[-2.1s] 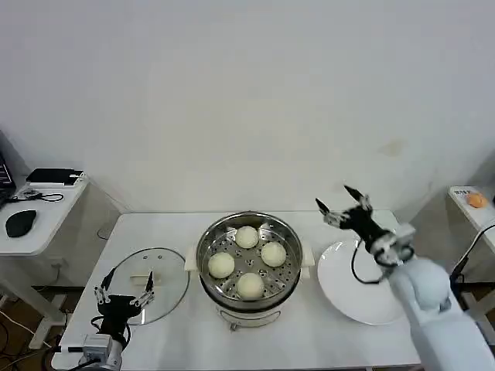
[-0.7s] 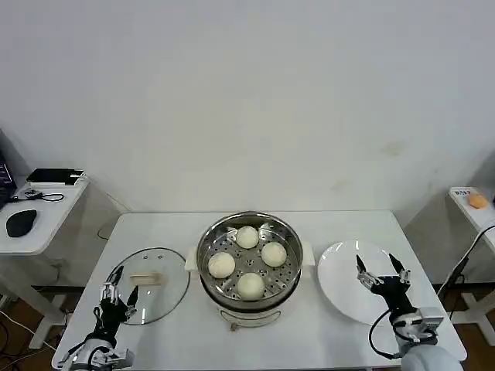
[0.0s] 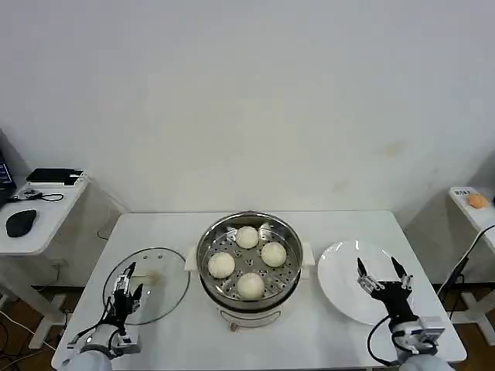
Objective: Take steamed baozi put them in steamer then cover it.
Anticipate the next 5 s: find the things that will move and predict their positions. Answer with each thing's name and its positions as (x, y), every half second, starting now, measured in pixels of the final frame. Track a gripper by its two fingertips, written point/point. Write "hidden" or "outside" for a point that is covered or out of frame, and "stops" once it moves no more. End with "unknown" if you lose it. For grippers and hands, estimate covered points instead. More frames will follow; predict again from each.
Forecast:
glass lid with cream handle: (146, 285) (146, 285) (146, 285) (147, 281) (144, 281) (135, 280) (121, 267) (115, 251) (161, 240) (219, 243) (240, 248)
robot's left gripper: (140, 266)/(147, 284) (143, 258)/(149, 275) (145, 251)/(151, 269) (150, 258)/(150, 258) (149, 262)/(149, 262) (143, 260)/(143, 260) (131, 253)/(131, 253) (117, 226)/(117, 226) (160, 211)/(160, 211) (231, 219)/(231, 219) (255, 227)/(255, 227)
robot's right gripper: (362, 255)/(391, 255) (363, 255)/(392, 256) (365, 259)/(394, 260) (364, 260)/(393, 261) (363, 261)/(391, 263) (363, 258)/(391, 259) (360, 251)/(389, 252) (358, 252)/(386, 253) (350, 256)/(379, 256) (346, 257)/(375, 256) (343, 254)/(371, 252)

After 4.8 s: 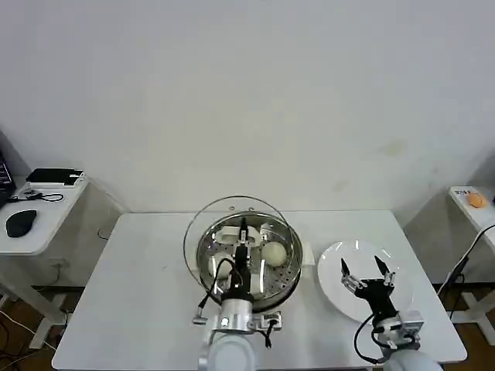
glass lid with cream handle: (238, 247) (242, 250) (247, 254) stops
robot's left gripper: (248, 223)/(248, 223) (260, 230)/(260, 230) (256, 229)/(256, 229) (253, 230)/(253, 230) (256, 226)/(256, 226) (261, 222)/(261, 222) (257, 225)/(257, 225) (256, 229)/(256, 229) (257, 229)/(257, 229) (255, 221)/(257, 241) (247, 223)/(251, 244)
robot's right gripper: (345, 255)/(374, 253) (341, 254)/(369, 252) (337, 253)/(364, 251) (335, 254)/(361, 253) stops

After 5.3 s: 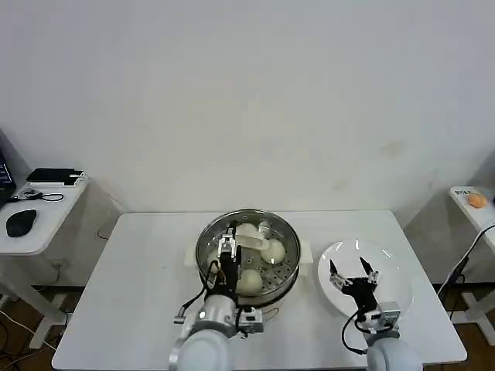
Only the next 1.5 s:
robot's left gripper: (242, 225)/(247, 247) (211, 219)/(222, 242) (170, 229)/(195, 247) (138, 251)/(168, 262)
robot's right gripper: (333, 257)/(359, 255) (330, 255)/(356, 253) (336, 260)/(362, 256) (341, 265)/(368, 262)

